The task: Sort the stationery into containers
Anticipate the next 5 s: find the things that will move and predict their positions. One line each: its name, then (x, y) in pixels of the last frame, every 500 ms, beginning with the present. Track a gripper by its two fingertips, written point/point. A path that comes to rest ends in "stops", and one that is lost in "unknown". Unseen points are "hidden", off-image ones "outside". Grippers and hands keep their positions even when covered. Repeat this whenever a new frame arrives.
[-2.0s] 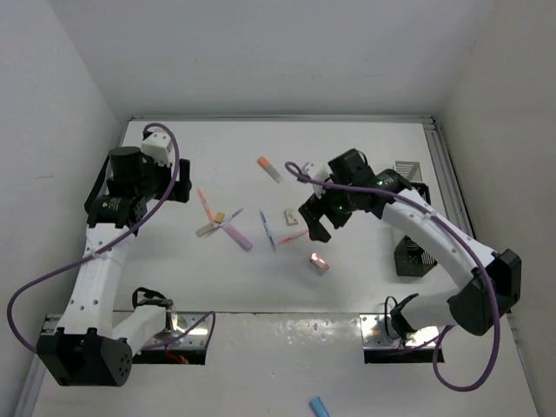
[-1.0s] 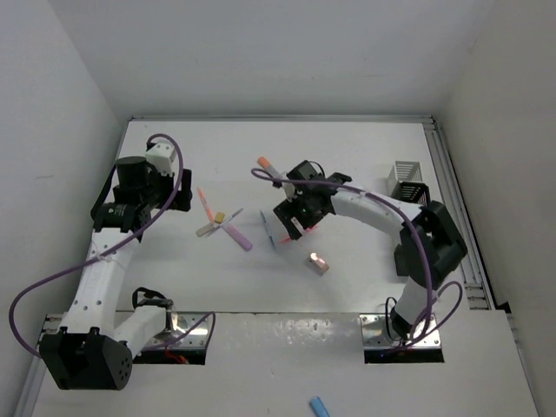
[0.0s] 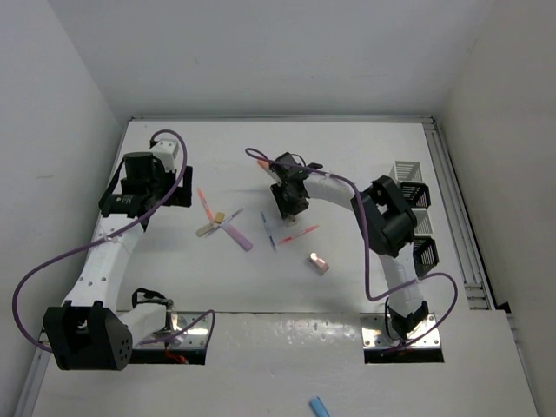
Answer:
pink mini stapler: (319, 263) (319, 263) (319, 263) (319, 263) (319, 263) (319, 263) (319, 263) (319, 263) (350, 234) (402, 239) (426, 252)
robot's left gripper: (159, 188)/(190, 193) (162, 183)/(192, 188) (167, 173)/(197, 179) (169, 172)/(199, 178) (170, 173)/(200, 178) (170, 171)/(199, 176) (167, 174)/(197, 180) (168, 174)/(198, 181) (168, 175)/(198, 181) (175, 170)/(204, 177) (175, 167)/(204, 174)
robot's right gripper: (285, 216)/(294, 213) (321, 209)/(327, 206) (392, 235)/(400, 234) (417, 237)/(425, 238) (395, 233)/(414, 233) (327, 268)/(345, 251) (309, 259)/(322, 246) (313, 263)/(323, 254) (333, 242)/(337, 238) (406, 226)/(412, 225) (426, 249)/(432, 251)

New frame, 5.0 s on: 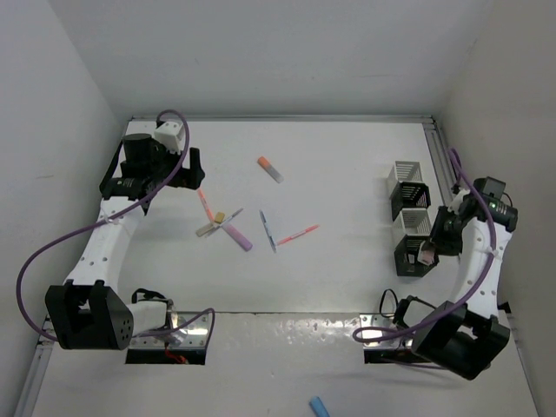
pink mini stapler: (427, 253) (421, 252) (416, 259) stops
long grey eraser: (205, 229) (205, 229) (205, 229) (205, 229) (205, 229) (205, 229) (205, 229) (204, 228) (209, 194) (238, 168) (249, 165)
robot's left gripper: (175, 167)/(204, 173) (174, 166)/(203, 171) (174, 167)/(203, 171) (173, 170)/(200, 174) (185, 197)/(200, 204) (193, 220)/(207, 228) (195, 224)/(205, 232) (198, 227)/(203, 232) (202, 198)/(205, 203) (235, 168)/(238, 173) (248, 165)/(252, 171)
robot's right gripper: (425, 249)/(432, 251) (421, 247)/(426, 251) (410, 240)/(432, 257) (377, 216)/(397, 215) (362, 215)/(381, 208) (365, 214)/(383, 208) (367, 217)/(386, 211) (366, 217)/(385, 212) (345, 196)/(364, 195) (279, 148)/(294, 151) (246, 170)/(260, 170)

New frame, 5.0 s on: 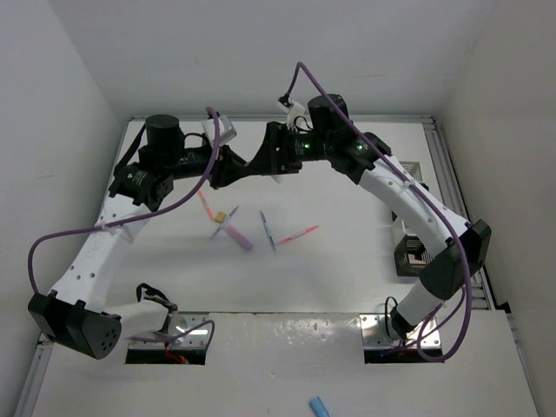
long grey eraser: (248, 165) (250, 167) (362, 176) hidden hidden hidden hidden hidden hidden hidden hidden
small tan eraser: (220, 217) (220, 217) (220, 217) (220, 217) (220, 217) (220, 217) (220, 217) (220, 217) (221, 216) (237, 189) hidden
robot's left gripper: (248, 165)/(251, 171) (248, 167)/(251, 174) (230, 159)/(249, 183) (230, 176)/(250, 195) (225, 193)/(243, 211) (230, 205)/(242, 216) (214, 203)/(224, 208) (216, 210)/(226, 215) (220, 213)/(225, 215) (245, 163)/(249, 166) (254, 146)/(256, 146)
robot's right gripper: (247, 170)/(261, 171) (255, 167)/(256, 167) (354, 172)/(356, 172) (418, 225)/(421, 225) (413, 220)/(426, 222) (401, 211)/(415, 212) (394, 212)/(408, 212) (393, 211)/(407, 212) (389, 211)/(403, 212) (336, 190)/(352, 184) (270, 173)/(284, 164)

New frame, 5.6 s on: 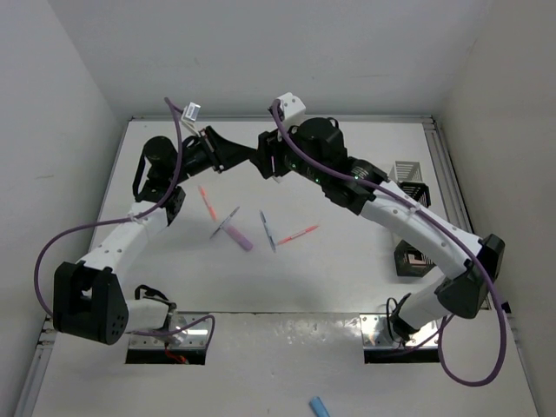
orange-capped highlighter: (270, 169) (270, 169) hidden (270, 169) (270, 169) (270, 169) (270, 169) (270, 169) (270, 169) hidden (277, 182)
robot's left gripper: (254, 150)/(256, 150) (252, 150)/(254, 149) (257, 154)/(259, 153) (251, 155)/(263, 155) (242, 165)/(266, 176) (244, 157)/(269, 172) (245, 149)/(270, 159) (246, 154)/(271, 156) (256, 163)/(278, 165) (267, 169)/(282, 172) (268, 191)/(270, 192)
robot's right gripper: (252, 156)/(266, 147) (248, 162)/(264, 152) (251, 166)/(263, 158) (289, 164)/(291, 163) (400, 207)/(403, 207) (412, 229)/(414, 230) (404, 227)/(423, 233) (406, 217)/(426, 223) (404, 218)/(425, 224) (396, 209)/(416, 214) (355, 183)/(376, 188)

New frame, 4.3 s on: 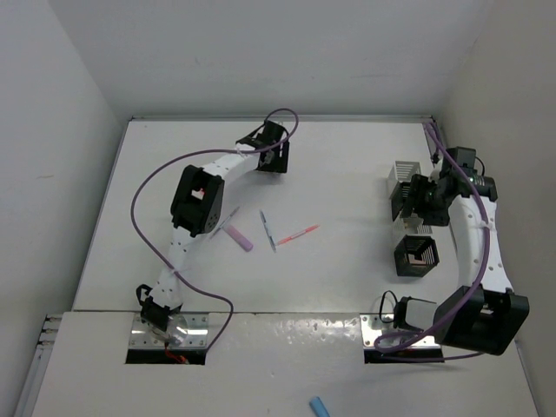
orange-capped highlighter: hidden (276, 174) (277, 191) hidden hidden (281, 190) (298, 169) (313, 170) (317, 173) (317, 173) (359, 178)
robot's left gripper: (261, 169)/(282, 172) (271, 182)/(279, 185) (269, 176)/(276, 179) (270, 189)/(284, 197) (269, 200)/(277, 204) (275, 194)/(280, 198) (291, 180)/(297, 183) (310, 176)/(315, 179) (313, 176)/(318, 180) (316, 178)/(321, 181) (298, 166)/(319, 178)
robot's right gripper: (402, 216)/(422, 222) (378, 197)/(399, 200) (333, 168)/(353, 173) (335, 171)/(356, 177) (338, 175)/(359, 180) (337, 176)/(358, 182) (325, 166)/(347, 173) (315, 156)/(336, 164) (321, 158)/(326, 160) (319, 157)/(327, 161) (334, 158)/(338, 159)

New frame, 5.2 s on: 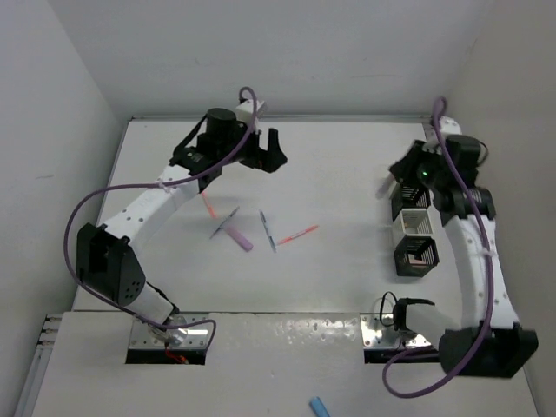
orange-capped highlighter: (388, 182) (426, 196) (422, 191) (415, 200) (409, 205) (407, 207) (407, 207) (407, 207) (407, 207) (407, 207) hidden
purple highlighter: (237, 236) (237, 236) (237, 236) (237, 236) (237, 236) (237, 236) (240, 242) (251, 236) (274, 212) (291, 186) (298, 186)
robot's left gripper: (263, 150)/(287, 159) (226, 163)/(252, 169) (225, 182)/(247, 195) (232, 218)/(235, 244) (227, 230)/(221, 253) (237, 222)/(228, 243) (239, 235)/(235, 242) (246, 241)/(242, 248) (275, 211)/(276, 219) (286, 190)/(290, 196) (298, 185)/(302, 191)
robot's right gripper: (390, 167)/(395, 168) (432, 182)/(437, 183) (428, 178)/(433, 180) (413, 178)/(428, 183) (408, 165)/(424, 170) (398, 175)/(414, 178) (377, 168)/(399, 168) (364, 165)/(389, 164) (335, 158)/(356, 160) (310, 160)/(327, 166) (303, 176)/(317, 183)

